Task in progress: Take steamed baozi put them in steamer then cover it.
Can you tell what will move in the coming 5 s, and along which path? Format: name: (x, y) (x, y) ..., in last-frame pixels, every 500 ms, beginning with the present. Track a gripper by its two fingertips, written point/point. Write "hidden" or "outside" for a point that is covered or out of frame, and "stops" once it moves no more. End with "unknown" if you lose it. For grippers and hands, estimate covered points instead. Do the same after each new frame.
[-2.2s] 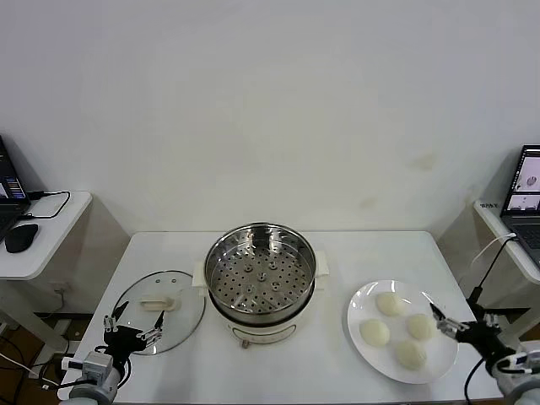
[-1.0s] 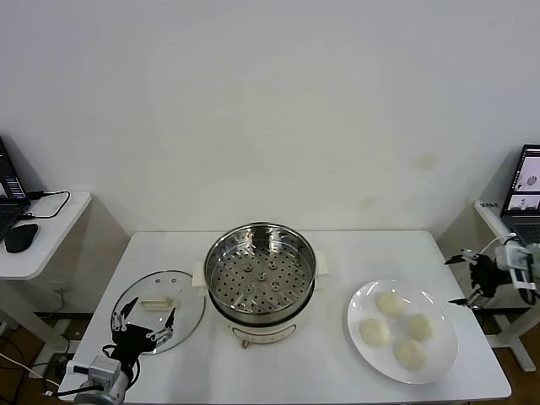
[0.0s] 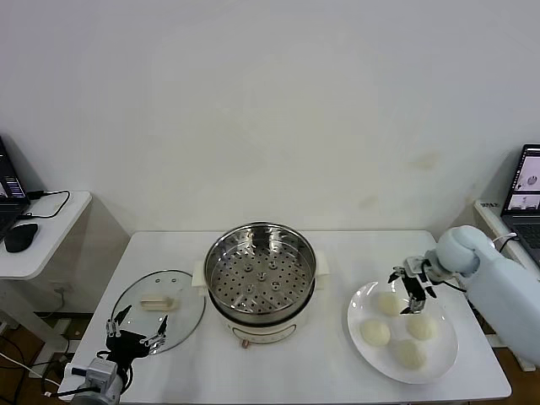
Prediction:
white baozi: (389, 304) (389, 304) (389, 304) (372, 276) (355, 248) (338, 219) (287, 212) (264, 218) (259, 233) (257, 245) (259, 251)
robot's left gripper: (133, 305)/(168, 314) (135, 306)/(170, 317) (138, 308)/(173, 318) (140, 308)/(175, 318) (140, 300)/(176, 310) (131, 297)/(167, 306) (119, 302)/(156, 310) (115, 305)/(153, 312) (114, 308)/(152, 315) (117, 311)/(155, 318) (119, 313)/(156, 319)
robot's right gripper: (389, 286)/(399, 315) (388, 289)/(397, 318) (390, 294)/(396, 318) (392, 291)/(396, 310) (378, 243)/(382, 263) (314, 204)/(323, 223) (261, 202)/(281, 214) (245, 219)/(267, 223) (244, 237)/(266, 240) (249, 250)/(270, 252) (251, 252)/(274, 254)

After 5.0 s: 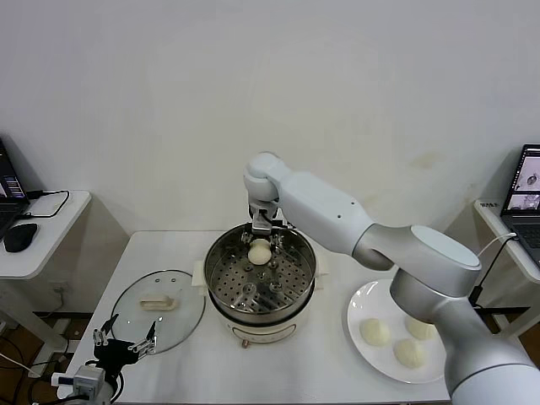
white baozi: (375, 332) (375, 332) (375, 332) (375, 332) (375, 332) (375, 332) (375, 332) (375, 332) (375, 332) (375, 331) (376, 315)
robot's left gripper: (119, 313)/(156, 319) (119, 314)/(156, 321) (118, 313)/(156, 320) (125, 315)/(162, 324) (128, 317)/(165, 326) (132, 320)/(168, 329) (135, 320)/(171, 329) (133, 322)/(169, 331) (132, 321)/(168, 330) (135, 322)/(170, 331) (137, 323)/(172, 332)
robot's right gripper: (251, 252)/(274, 254) (248, 242)/(278, 250) (279, 206)/(302, 231) (351, 224)/(364, 256) (381, 276)/(391, 309) (383, 304)/(392, 338) (382, 315)/(390, 348) (378, 318)/(386, 350) (373, 317)/(381, 349) (375, 320)/(381, 346) (382, 308)/(386, 331)

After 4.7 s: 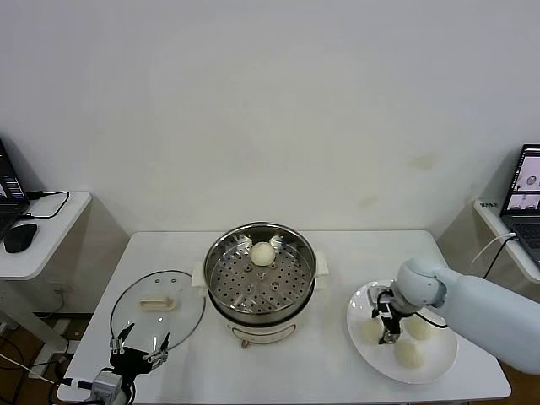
white baozi: (375, 331) (377, 304) (347, 259) (298, 244) (247, 254) (236, 266) (234, 275) stops
robot's left gripper: (135, 322)/(170, 332) (136, 319)/(172, 329) (139, 317)/(174, 327) (132, 311)/(169, 321) (132, 306)/(169, 315) (136, 307)/(173, 316) (136, 307)/(173, 316) (140, 307)/(176, 317) (149, 310)/(185, 320) (153, 314)/(188, 325) (152, 316)/(187, 326)
robot's right gripper: (377, 320)/(382, 343) (380, 290)/(384, 313) (338, 232)/(342, 256) (272, 229)/(277, 252) (239, 248)/(244, 270) (236, 261)/(240, 283) (233, 262)/(238, 288) (259, 238)/(267, 269) (355, 239)/(365, 272) (405, 292)/(419, 325) (410, 318)/(426, 352)

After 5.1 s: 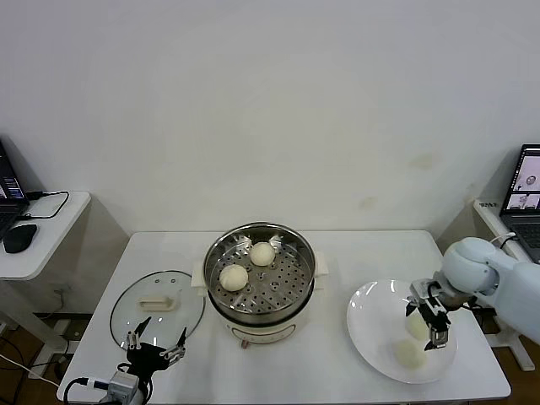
white baozi: (410, 354) (410, 354) (410, 354) (410, 354) (408, 343) (395, 293) (360, 271) (310, 268) (269, 269) (264, 287) (261, 300)
robot's right gripper: (410, 321)/(426, 354) (408, 330)/(424, 364) (406, 337)/(422, 371) (406, 339)/(421, 373) (409, 340)/(419, 365) (397, 287)/(406, 310) (329, 219)/(344, 240) (270, 234)/(296, 245) (256, 277)/(283, 279) (251, 299)/(277, 298) (247, 302)/(277, 302)

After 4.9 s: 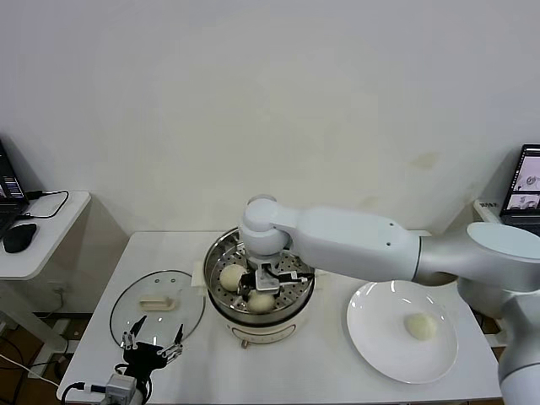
robot's left gripper: (147, 315)/(183, 323) (148, 316)/(184, 324) (153, 312)/(189, 322) (156, 311)/(192, 321) (157, 315)/(192, 325) (155, 320)/(190, 331) stops
robot's right gripper: (249, 303)/(275, 302) (241, 283)/(276, 290) (287, 230)/(311, 258) (372, 246)/(383, 279) (417, 287)/(428, 320) (425, 301)/(436, 333) (429, 309)/(439, 341) (423, 312)/(432, 344) (420, 313)/(429, 344) (421, 315)/(428, 342) (424, 311)/(429, 331)

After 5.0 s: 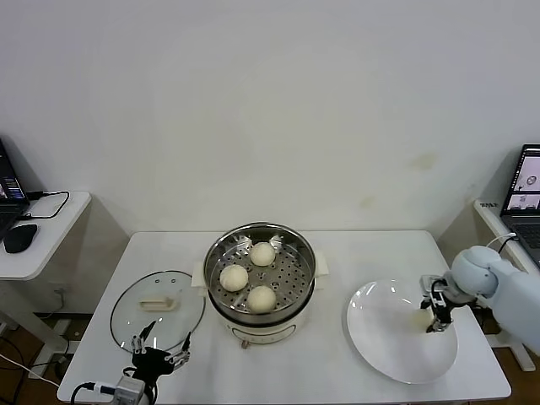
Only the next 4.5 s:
white baozi: (423, 319) (395, 275) (336, 242) (298, 245) (288, 255) (286, 262) (285, 267) stops
robot's left gripper: (157, 320)/(191, 331) (155, 312)/(190, 323) (147, 301)/(183, 310) (143, 297)/(180, 305) (142, 296)/(180, 305) (144, 298)/(181, 306) (144, 298)/(181, 306) (136, 291)/(174, 297) (138, 289)/(176, 297) (124, 278)/(161, 289)
robot's right gripper: (424, 311)/(429, 331) (392, 263)/(395, 283) (333, 228)/(336, 248) (298, 238)/(302, 257) (289, 248)/(294, 267) (289, 261)/(293, 279) (289, 252)/(295, 280) (295, 204)/(294, 236) (345, 149)/(320, 177) (435, 216)/(400, 218)

